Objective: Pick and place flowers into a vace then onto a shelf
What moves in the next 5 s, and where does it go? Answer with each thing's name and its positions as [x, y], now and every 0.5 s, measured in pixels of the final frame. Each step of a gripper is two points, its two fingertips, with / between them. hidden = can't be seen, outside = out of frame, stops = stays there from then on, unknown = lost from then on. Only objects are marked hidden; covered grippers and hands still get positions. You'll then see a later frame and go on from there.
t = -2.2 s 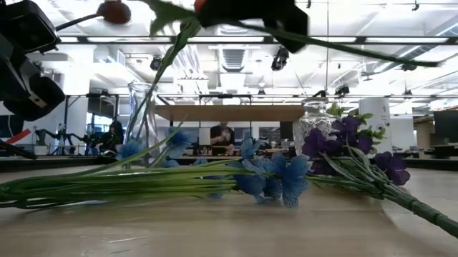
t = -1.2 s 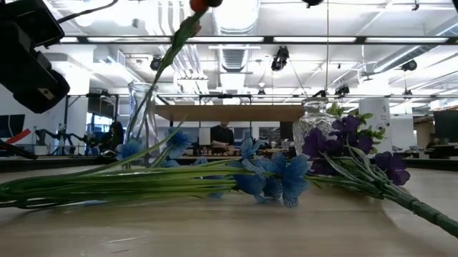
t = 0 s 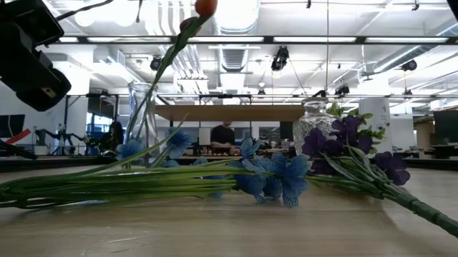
dark red tulip: [140, 4] hidden hidden hidden hidden [165, 66] [152, 138] [148, 168] [151, 169] stops
robot's left gripper: [53, 82]/[53, 82] [53, 82]/[53, 82] [53, 85]/[53, 85] [57, 64]/[57, 64] [56, 71]/[56, 71] [35, 107]/[35, 107] [17, 106]/[17, 106] [48, 71]/[48, 71] [55, 99]/[55, 99] [99, 123]/[99, 123] [112, 156]/[112, 156]
robot's right gripper: outside outside outside outside outside [121, 68]/[121, 68] [116, 76]/[124, 85] [122, 64]/[135, 77] [164, 19]/[171, 31] outside/[187, 0] outside

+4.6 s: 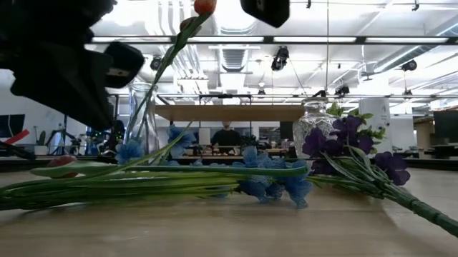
dark red tulip: [154, 170] [154, 170] [154, 170] [142, 171] [72, 164] [14, 162] [14, 168] stops
blue flower bunch: [162, 181] [162, 181] [162, 181] [162, 182] [154, 182] [145, 182] stops
robot's left gripper: [107, 130]/[107, 130] [114, 153]/[111, 154] [127, 167]/[108, 175] [109, 183]/[102, 186] [55, 161]/[52, 162] [34, 145]/[12, 148] [54, 107]/[28, 101] [26, 115]/[33, 105] [16, 146]/[39, 140] outside/[28, 158] outside/[28, 182]
robot's right gripper: outside outside outside outside outside outside outside outside/[293, 2] outside outside outside

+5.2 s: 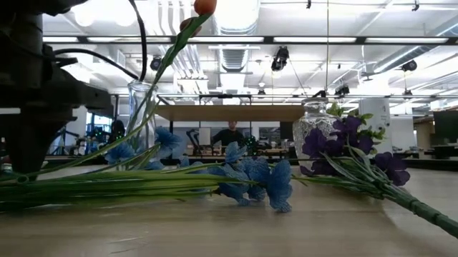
dark red tulip: [16, 171] [82, 164] [82, 148] [79, 119] [75, 90] [109, 46] [130, 20] [139, 18] [142, 21] [146, 37] [152, 62]
blue flower bunch: [144, 183] [61, 182] stops
robot's left gripper: outside/[23, 188] [11, 186]/[12, 186] [57, 160]/[57, 160] [60, 129]/[60, 129] [91, 91]/[91, 91] [121, 50]/[121, 50] outside [148, 3]/[148, 3] [148, 4]/[148, 4] [149, 7]/[149, 7] [154, 19]/[155, 18]

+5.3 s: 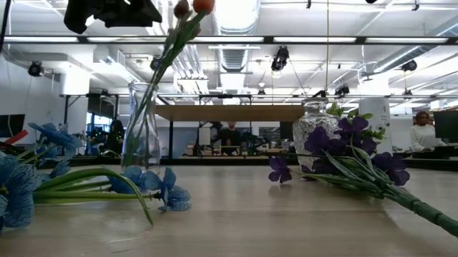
robot's left gripper: [152, 21]/[159, 18] [146, 15]/[154, 10] [128, 13]/[132, 6] outside outside [91, 57]/[95, 52] [101, 83]/[111, 79] [114, 100]/[134, 95] [123, 104]/[144, 99] [128, 106]/[150, 101] [138, 114]/[159, 109]
robot's right gripper: outside outside outside outside outside outside outside outside/[358, 4] [363, 1]/[358, 5] [364, 4]/[359, 8] [366, 9]/[361, 13]

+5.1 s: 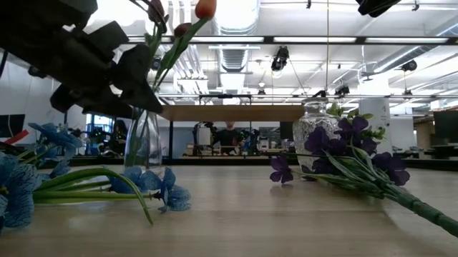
dark red tulip: [148, 77] [148, 77] [148, 78] [152, 67] [159, 43] [172, 29] [188, 28] [197, 35] [205, 43] [209, 49] [208, 51]
orange tulip: [165, 74] [165, 74] [164, 75] [168, 63] [175, 38] [185, 25] [197, 24] [205, 30] [212, 36] [215, 42] [215, 44]
red tulip: [157, 87] [157, 87] [156, 88] [158, 77] [165, 53] [176, 39] [190, 37] [199, 43] [207, 48] [210, 54] [210, 56]
smooth clear glass vase: [144, 128] [144, 128] [144, 129] [150, 118] [160, 92] [173, 75] [188, 69] [196, 71] [203, 73] [208, 76] [207, 79]
robot's left gripper: [138, 114]/[160, 109] [141, 114]/[160, 110] [143, 113]/[157, 110] [145, 107]/[158, 104] [157, 79]/[170, 76] [168, 51]/[180, 47] [184, 53]/[195, 49] [192, 52]/[203, 49] [202, 62]/[212, 59] [202, 66]/[212, 64] [202, 69]/[212, 67]
robot's right gripper: [367, 9]/[362, 13] [368, 8]/[363, 13] [368, 8]/[363, 13] [368, 9]/[363, 13] [368, 10]/[364, 14] [369, 13]/[364, 17] [369, 13]/[364, 17] [371, 22]/[366, 26] [373, 28]/[368, 32] stops

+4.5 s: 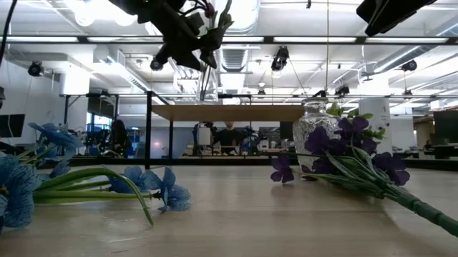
robot's left gripper: [202, 66]/[212, 64] [202, 69]/[212, 67] [202, 70]/[212, 68] [201, 72]/[211, 70] [201, 77]/[211, 74] [202, 75]/[212, 73] [200, 78]/[214, 75] [200, 77]/[214, 74] stops

